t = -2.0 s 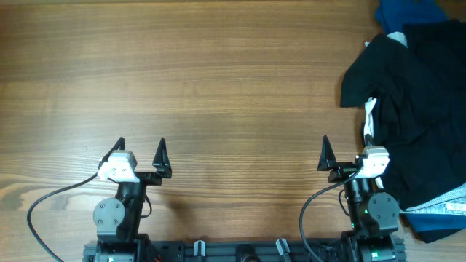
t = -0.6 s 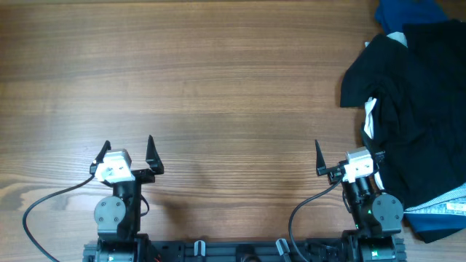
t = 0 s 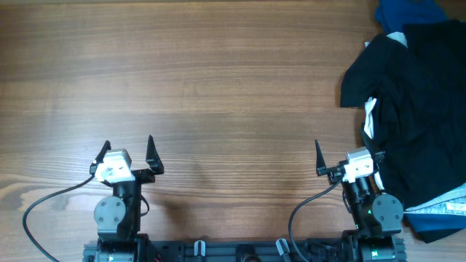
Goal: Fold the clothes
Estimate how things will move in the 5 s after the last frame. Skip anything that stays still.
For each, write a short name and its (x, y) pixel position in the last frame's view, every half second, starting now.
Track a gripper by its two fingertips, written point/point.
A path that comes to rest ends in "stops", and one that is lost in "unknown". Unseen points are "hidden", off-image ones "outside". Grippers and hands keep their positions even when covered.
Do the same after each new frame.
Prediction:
robot's left gripper: (109, 141)/(149, 137) (109, 141)/(149, 137) (130, 137)/(169, 142) (137, 117)/(176, 128) (146, 106)/(181, 115) (149, 106)/(184, 115) (153, 114)/(186, 123) (150, 116)/(183, 120) (151, 118)/(182, 118) (151, 118)/(182, 118) (149, 113)/(181, 114)
robot's right gripper: (318, 141)/(358, 129) (318, 142)/(358, 128) (325, 134)/(370, 122) (354, 80)/(411, 69) (394, 59)/(455, 60) (368, 65)/(420, 55) (351, 38)/(392, 28) (341, 64)/(370, 78) (345, 73)/(368, 93) (347, 86)/(363, 101) (349, 92)/(349, 92)

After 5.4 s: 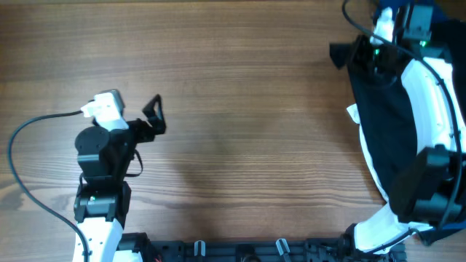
black shorts: (409, 103) (345, 95) (266, 110) (261, 112) (261, 112) (261, 111) (261, 108) (272, 102) (276, 99) stops
robot's left gripper: (121, 101)/(156, 96) (95, 100)/(130, 89) (69, 110)/(104, 89) (59, 116)/(93, 91) (102, 107)/(135, 94) (120, 103)/(153, 96) (120, 104)/(153, 97) (134, 115)/(166, 110) (161, 120)/(188, 119) (174, 130)/(200, 129) (161, 136)/(189, 134)
robot's right gripper: (340, 52)/(341, 52) (253, 39)/(253, 39) (161, 110)/(162, 110) (184, 102)/(214, 92) (295, 73)/(329, 79) (287, 130)/(320, 131) (289, 117)/(321, 119) (309, 75)/(339, 82) (308, 34)/(338, 40) (302, 38)/(329, 44) (297, 39)/(325, 44)

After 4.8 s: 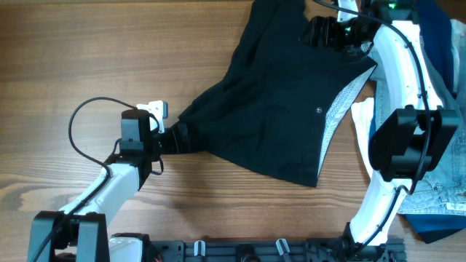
black shorts: (277, 99) (277, 99) (272, 88) (270, 92) (270, 92) (270, 92) (270, 92) (270, 92) (254, 96) (226, 104) (205, 111)
robot's left gripper: (164, 131)/(193, 130) (175, 132)/(176, 132) (176, 81)/(176, 81) (223, 125)/(251, 142) (164, 103)/(198, 99) (162, 114)/(188, 107) (163, 108)/(186, 103) (167, 109)/(185, 105) (173, 101)/(173, 101) (93, 81)/(105, 75) (79, 91)/(114, 74)
robot's right gripper: (300, 39)/(328, 44) (296, 39)/(324, 44) (296, 48)/(323, 53) (296, 48)/(324, 54) (297, 48)/(325, 54) (297, 50)/(325, 57) (298, 51)/(326, 57) (299, 52)/(327, 57) (300, 52)/(328, 57) (292, 56)/(320, 60) (245, 93)/(272, 91)

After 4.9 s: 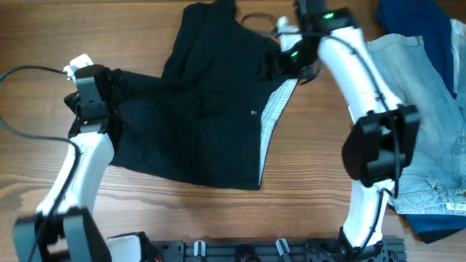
black shorts: (205, 111) (205, 111) (217, 111) (256, 115) (256, 115) (256, 115) (256, 115) (253, 117) (240, 128) stops
robot's left gripper: (81, 93)/(115, 76) (75, 84)/(112, 67) (82, 83)/(119, 67) (108, 79)/(144, 69) (167, 37)/(202, 37) (195, 31)/(226, 32) (196, 45)/(225, 46) (208, 48)/(208, 48) (168, 89)/(172, 89) (146, 110)/(178, 101) (144, 81)/(167, 73)
robot's right gripper: (256, 80)/(283, 79) (237, 127)/(263, 125) (258, 130)/(288, 131) (312, 114)/(340, 122) (305, 73)/(340, 79) (306, 77)/(341, 82) (306, 78)/(341, 83) (306, 80)/(341, 85) (302, 76)/(336, 81) (288, 62)/(320, 64) (286, 64)/(318, 66)

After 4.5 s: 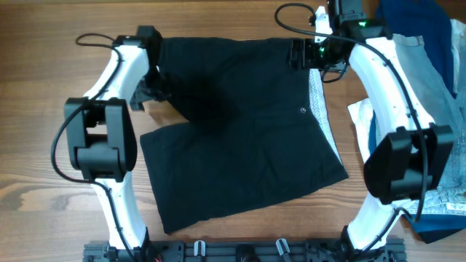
robot's left gripper: (146, 110)/(178, 101) (144, 81)/(167, 73) (170, 78)/(172, 77) (183, 65)/(184, 65) (227, 58)/(227, 58) (199, 68)/(233, 68) (162, 63)/(192, 54) (178, 66)/(201, 59) (191, 67)/(205, 62) (188, 84)/(189, 84) (145, 120)/(167, 115)

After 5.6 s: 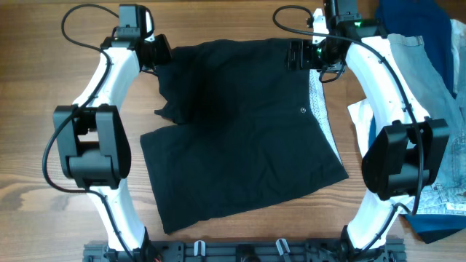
black shorts: (237, 131) (237, 131) (232, 130) (224, 130) (224, 130) (227, 130) (242, 125) (248, 122) stops
robot's left gripper: (159, 56)/(172, 51) (157, 63)/(176, 57) (164, 58)/(164, 58) (118, 47)/(147, 36) (127, 42)/(159, 30) (162, 48)/(195, 41) (166, 53)/(199, 46) (165, 78)/(197, 70) (163, 113)/(192, 95) (177, 178)/(204, 159) (175, 204)/(196, 177)
robot's right gripper: (286, 63)/(318, 65) (286, 63)/(318, 65) (286, 63)/(318, 65) (285, 48)/(315, 50) (266, 55)/(288, 51) (267, 65)/(290, 61) (305, 71)/(329, 77) (308, 74)/(339, 87) (315, 86)/(352, 106) (335, 142)/(365, 172) (325, 144)/(354, 171)

